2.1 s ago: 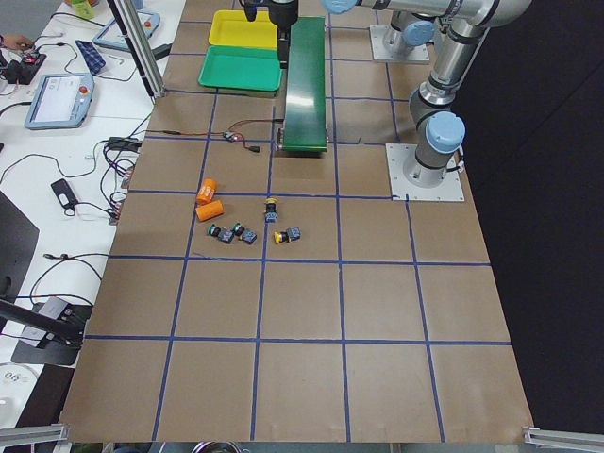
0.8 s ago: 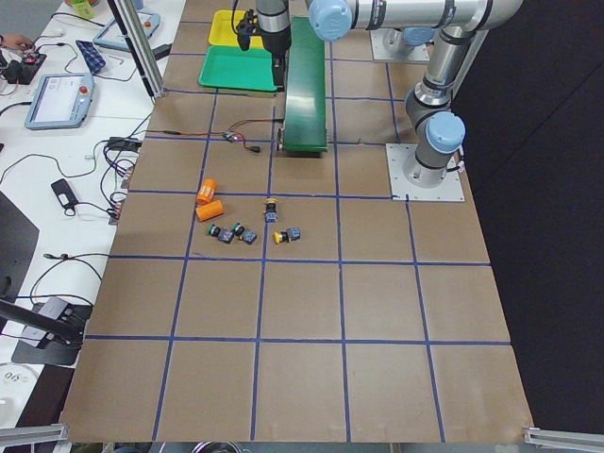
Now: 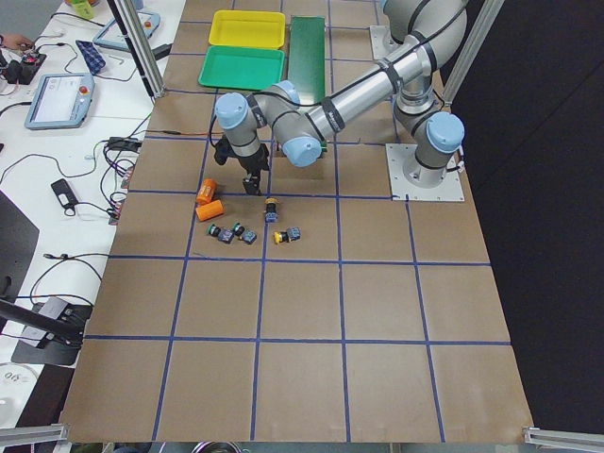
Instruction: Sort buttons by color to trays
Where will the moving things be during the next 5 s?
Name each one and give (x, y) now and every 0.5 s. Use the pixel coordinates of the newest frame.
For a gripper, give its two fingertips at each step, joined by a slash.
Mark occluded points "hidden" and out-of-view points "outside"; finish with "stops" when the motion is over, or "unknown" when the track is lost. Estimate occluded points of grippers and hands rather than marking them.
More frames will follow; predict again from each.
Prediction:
robot's left gripper: (259, 194)/(267, 171) (263, 211)/(269, 190) (270, 215)/(273, 193) (270, 217)/(273, 195) (272, 219)/(274, 197) (268, 220)/(270, 197) (269, 220)/(272, 198) (266, 222)/(273, 200) (268, 224)/(278, 202) (270, 223)/(283, 202) (272, 224)/(286, 204)

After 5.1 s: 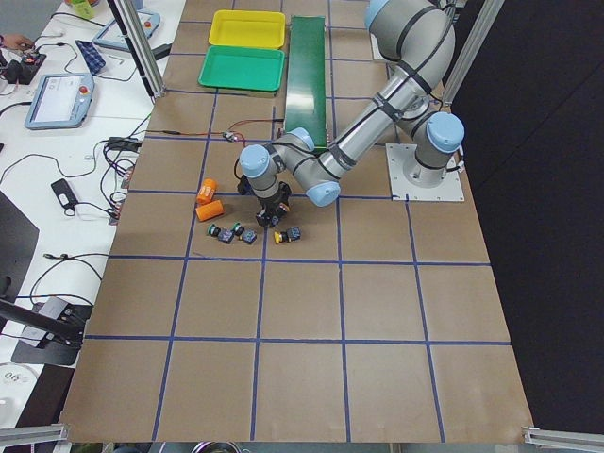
yellow push button: (277, 214) (283, 182) (289, 150) (295, 118) (296, 121) (297, 126) hidden hidden hidden (297, 113) (298, 111)
yellow push button: (287, 235) (287, 235) (287, 235) (287, 235) (287, 235) (287, 235) (287, 235) (287, 235) (287, 235) (288, 235) (290, 208)
robot's left gripper: (272, 224)/(286, 205) (275, 214)/(284, 197) (287, 157)/(289, 139) (298, 128)/(298, 112) (300, 133)/(299, 117) (294, 132)/(292, 113) (278, 154)/(279, 133) (281, 210)/(281, 186) (282, 237)/(282, 213) (288, 248)/(289, 225) (293, 223)/(293, 212)

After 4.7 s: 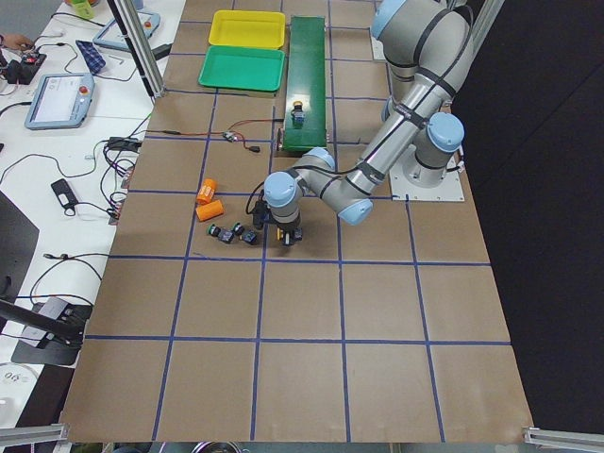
yellow push button: (297, 113) (298, 110) (298, 107) hidden hidden hidden (298, 93) (298, 92) (299, 89) (299, 86) hidden
yellow push button: (289, 235) (291, 192) (293, 148) (294, 127) (296, 125) (298, 124) hidden hidden hidden hidden hidden
orange cylinder with white print: (206, 191) (206, 191) (206, 191) (206, 191) (206, 191) (206, 191) (206, 191) (207, 190) (210, 190) (212, 190) (250, 155)
robot's left gripper: (291, 242)/(292, 228) (289, 202)/(289, 191) (290, 144)/(290, 134) (301, 134)/(301, 125) (292, 133)/(291, 114) (244, 139)/(248, 119) (201, 183)/(212, 163) (194, 198)/(207, 178) (196, 199)/(208, 179) (206, 200)/(216, 181) (236, 159)/(241, 139)

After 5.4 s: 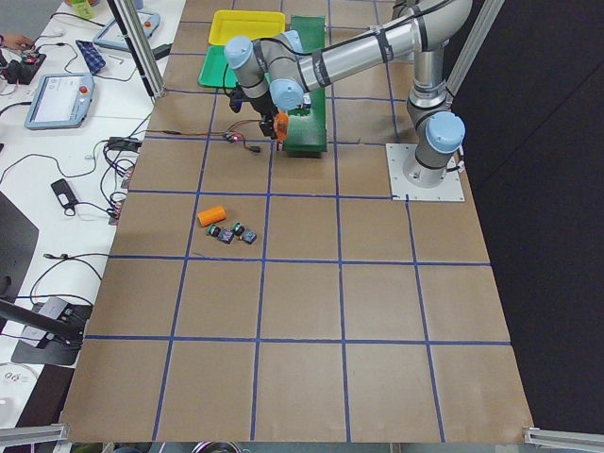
yellow push button: hidden hidden hidden hidden (300, 68) (300, 66) (300, 63) (300, 61) (300, 58) (300, 55) (300, 52)
yellow push button: (299, 103) hidden hidden hidden hidden hidden hidden (300, 81) (300, 78) (301, 75) (301, 71)
orange cylinder with white print: (281, 126) (285, 126) (288, 126) (295, 120) (304, 111) (304, 107) (303, 104) (301, 101) (304, 96) (307, 91) (309, 86)
robot's left gripper: (275, 138)/(278, 120) (293, 131)/(295, 114) (292, 133)/(294, 115) (258, 140)/(263, 119) (237, 157)/(245, 135) (192, 188)/(211, 169) (175, 208)/(199, 194) (184, 213)/(208, 200) (199, 220)/(221, 205) (206, 222)/(227, 206) (205, 221)/(226, 206)

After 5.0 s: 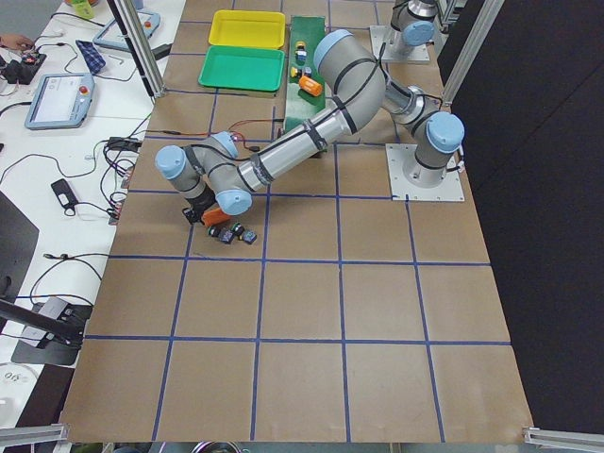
yellow push button: (300, 52) (301, 49) (301, 47) (301, 45) (301, 42) (301, 40) hidden hidden (293, 23) (272, 19) (262, 31)
yellow push button: (301, 72) (301, 69) (301, 66) (301, 63) (301, 61) (301, 59) hidden hidden hidden hidden (302, 44)
orange cylinder with white print: (310, 86) (307, 85) (304, 85) (305, 81) (306, 78) (307, 75) hidden hidden (308, 67) (308, 63) (308, 59)
plain orange cylinder: (215, 215) (216, 213) (216, 211) (220, 202) (223, 193) (228, 183) (263, 150) (296, 120) (304, 117) (307, 113) hidden
robot's left gripper: (206, 222)/(227, 206) (205, 220)/(226, 204) (209, 219)/(229, 202) (211, 222)/(226, 201) (218, 214)/(225, 198) (229, 182)/(233, 170) (253, 144)/(260, 134) (293, 127)/(302, 119) (298, 123)/(311, 117) (285, 124)/(304, 112) (273, 168)/(283, 148)
robot's right gripper: outside (312, 6)/outside (314, 24)/(305, 14) (314, 33)/(297, 24) (313, 34)/(294, 29) (311, 35)/(292, 32) (308, 40)/(290, 38) (303, 41)/(294, 40) (295, 33)/(286, 32) (270, 23)/(262, 22) (272, 22)/(255, 16)

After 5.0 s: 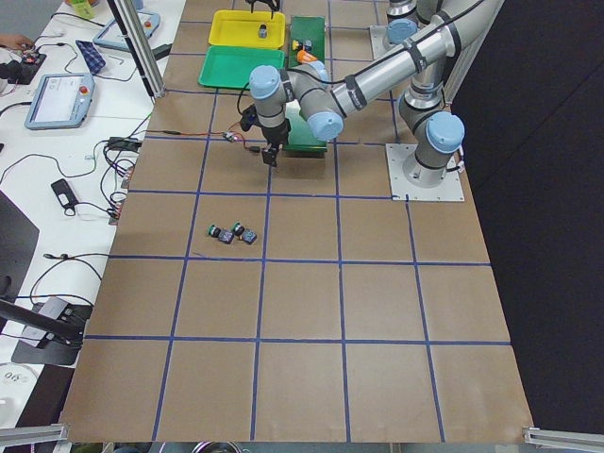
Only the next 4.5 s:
yellow push button: (302, 44) (302, 42) (302, 40) (302, 38) (302, 36) (300, 33) (297, 29) (288, 24) (276, 19) (264, 13)
orange cylinder with white print: (308, 59) (308, 57) (308, 55) (308, 53) (308, 50) (308, 47) (308, 44) (307, 41) stops
green push button: (244, 233) (244, 233) (244, 233) (244, 233) (244, 234) (255, 211) (274, 172) (286, 151) (294, 137) (303, 124)
robot's left gripper: (275, 164)/(286, 145) (249, 202)/(259, 180) (244, 226)/(254, 203) (240, 236)/(250, 214) (242, 240)/(252, 218) (249, 230)/(254, 221) (269, 184)/(276, 176) (291, 140)/(300, 136) (299, 124)/(310, 119) (278, 138)/(296, 124)
robot's right gripper: (271, 22)/(254, 17) (287, 19)/(275, 11) (307, 24)/(301, 15) (311, 32)/(308, 22) (306, 39)/(304, 28) (307, 41)/(304, 31) (304, 39)/(303, 34) (285, 27)/(284, 22) (268, 19)/(267, 13) (265, 18)/(263, 13)

